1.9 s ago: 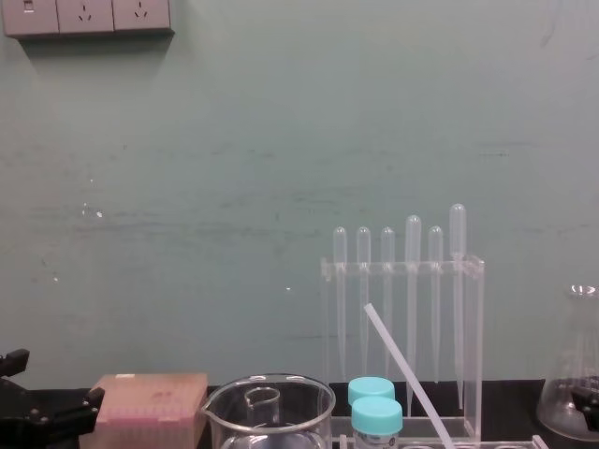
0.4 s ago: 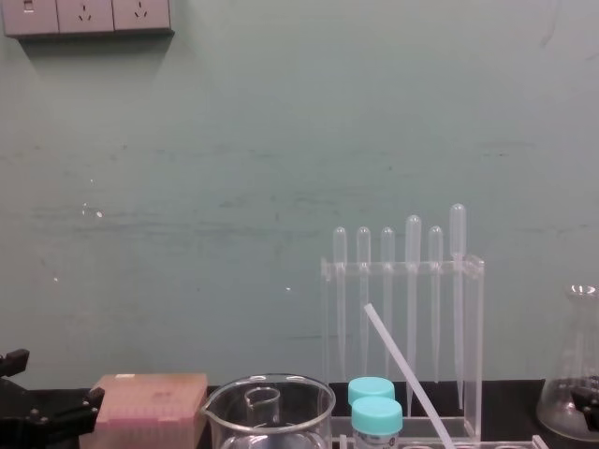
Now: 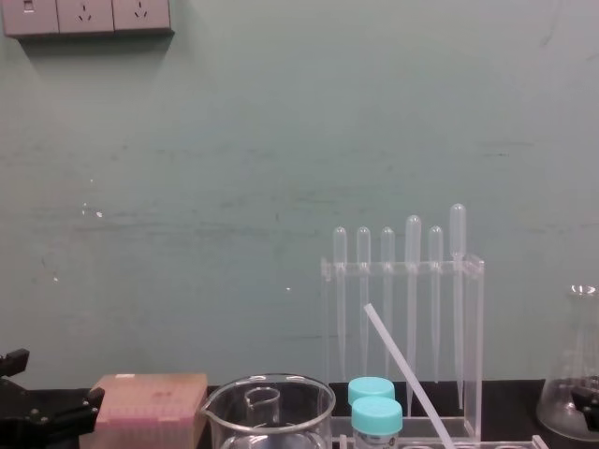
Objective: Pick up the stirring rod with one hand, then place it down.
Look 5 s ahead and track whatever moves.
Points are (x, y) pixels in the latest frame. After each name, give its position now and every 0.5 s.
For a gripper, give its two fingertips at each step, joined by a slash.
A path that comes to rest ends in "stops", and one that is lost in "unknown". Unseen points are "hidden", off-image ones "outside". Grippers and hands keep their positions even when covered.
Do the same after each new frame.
white translucent stirring rod: (435, 419) (435, 419) (435, 419) (435, 419) (435, 419) (435, 419) (435, 418) (436, 415) (461, 301) (480, 225) (490, 207)
right black gripper: (574, 397)/(597, 383) (492, 346)/(552, 328) (389, 337)/(443, 314) (345, 351)/(400, 327) (343, 360)/(399, 335) (353, 357)/(393, 338) (364, 351)/(386, 341) (376, 341)/(386, 337) (420, 218)/(431, 213) (450, 137)/(462, 132) (460, 120)/(472, 115)

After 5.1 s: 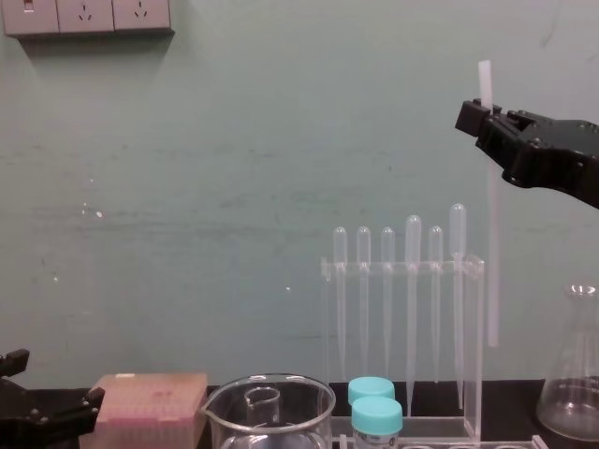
white translucent stirring rod: (492, 204) (492, 209) (494, 213) (494, 216) (490, 224) (487, 231) (481, 251) (471, 288) (461, 325) (456, 357) (453, 389)
right black gripper: (462, 117)/(474, 111) (460, 123)/(472, 117) (462, 126)/(473, 121) (462, 129)/(474, 123) (460, 135)/(471, 130) (457, 141)/(469, 136) (451, 160)/(463, 155) (440, 197)/(451, 192) (429, 234)/(440, 229) (422, 268)/(433, 263) (417, 300)/(427, 296)

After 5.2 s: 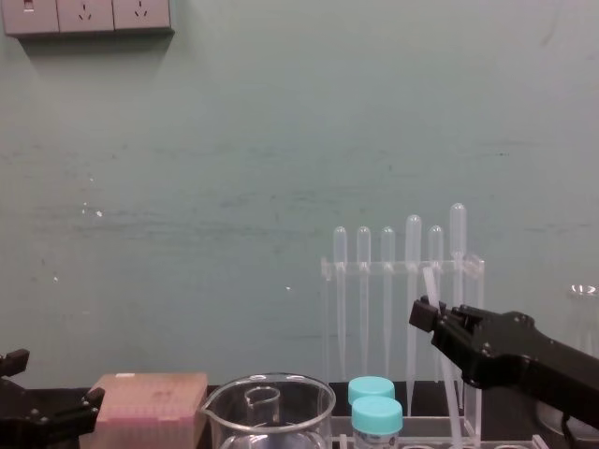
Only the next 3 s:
white translucent stirring rod: (452, 401) (446, 406) (441, 412) (439, 416) stops
right black gripper: (415, 313)/(425, 309) (408, 318)/(426, 308) (401, 323)/(427, 308) (427, 332)/(472, 312) (483, 359)/(531, 340) (559, 397)/(597, 382) (558, 393)/(597, 378)

